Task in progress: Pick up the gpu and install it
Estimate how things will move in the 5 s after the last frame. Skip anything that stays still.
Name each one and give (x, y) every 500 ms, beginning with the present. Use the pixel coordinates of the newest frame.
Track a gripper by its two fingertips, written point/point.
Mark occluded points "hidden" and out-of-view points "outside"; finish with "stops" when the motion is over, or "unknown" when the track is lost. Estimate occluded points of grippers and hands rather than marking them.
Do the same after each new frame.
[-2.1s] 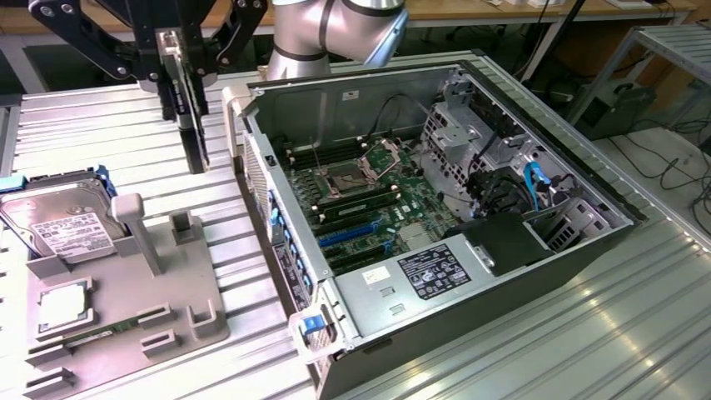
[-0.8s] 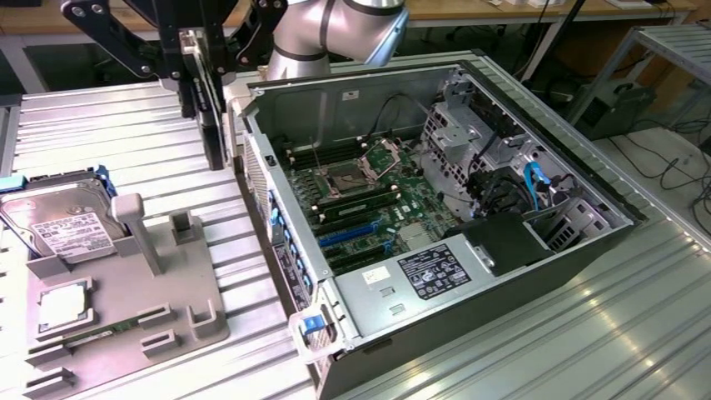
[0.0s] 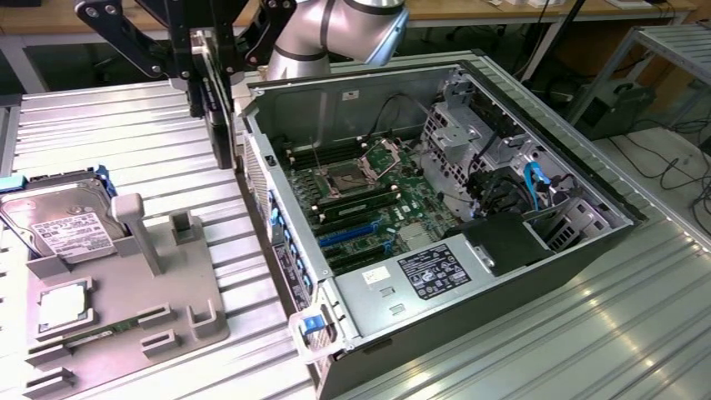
graphics card with black fan: (219, 104) (224, 104) (229, 103) (234, 103) (242, 103) (253, 103) (261, 103) (267, 104) (272, 104) (278, 104) (281, 104)
gripper: (225, 107)/(203, 111) (229, 107)/(208, 110) (233, 107)/(211, 110) (237, 106)/(216, 109) (247, 105)/(226, 108) (257, 104)/(236, 107) (264, 104)/(244, 107) (271, 103)/(251, 106) (275, 103)/(256, 106) (278, 103)/(259, 106) (282, 103)/(262, 106)

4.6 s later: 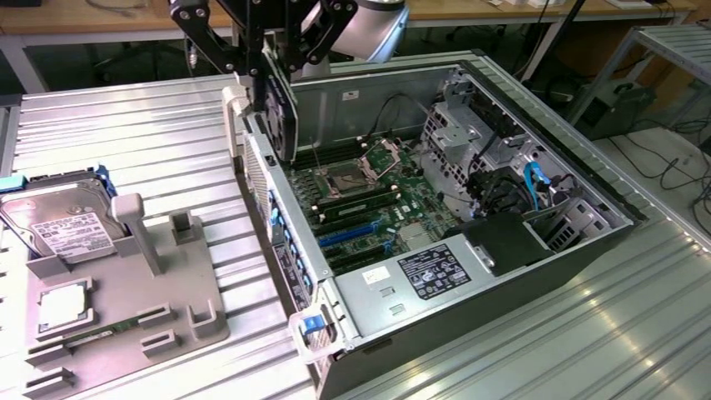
graphics card with black fan: (279, 104) (282, 104) (285, 104) (288, 104) (290, 104) (292, 104) (295, 104) (298, 104) (301, 104) (304, 104) (307, 104)
gripper: (279, 103)/(260, 106) (282, 103)/(263, 106) (285, 103)/(265, 106) (287, 103)/(268, 106) (289, 104)/(270, 107) (292, 104)/(273, 107) (294, 104)/(275, 107) (296, 104)/(277, 107) (298, 104)/(280, 107) (301, 105)/(283, 108) (304, 105)/(286, 108)

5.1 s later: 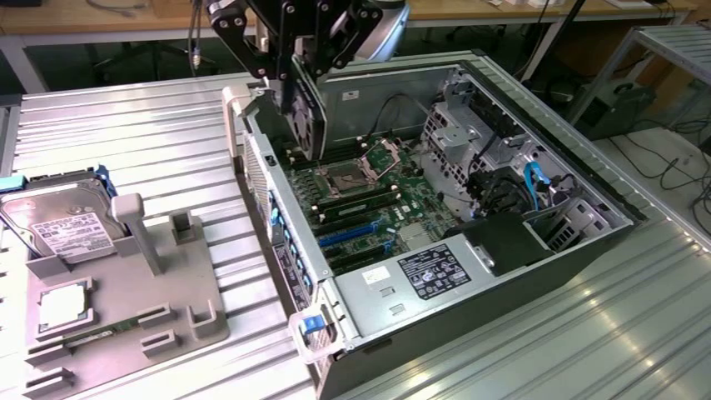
graphics card with black fan: (308, 104) (315, 104) (322, 104) (329, 104) (334, 104) (340, 104) (345, 104) (350, 104) (355, 104) (361, 104) (366, 103)
gripper: (305, 105)/(287, 108) (310, 105)/(292, 108) (317, 105)/(300, 108) (324, 104)/(307, 107) (329, 104)/(312, 107) (335, 104)/(319, 106) (339, 103)/(322, 106) (344, 103)/(327, 106) (348, 102)/(332, 105) (353, 102)/(337, 105) (359, 101)/(343, 104)

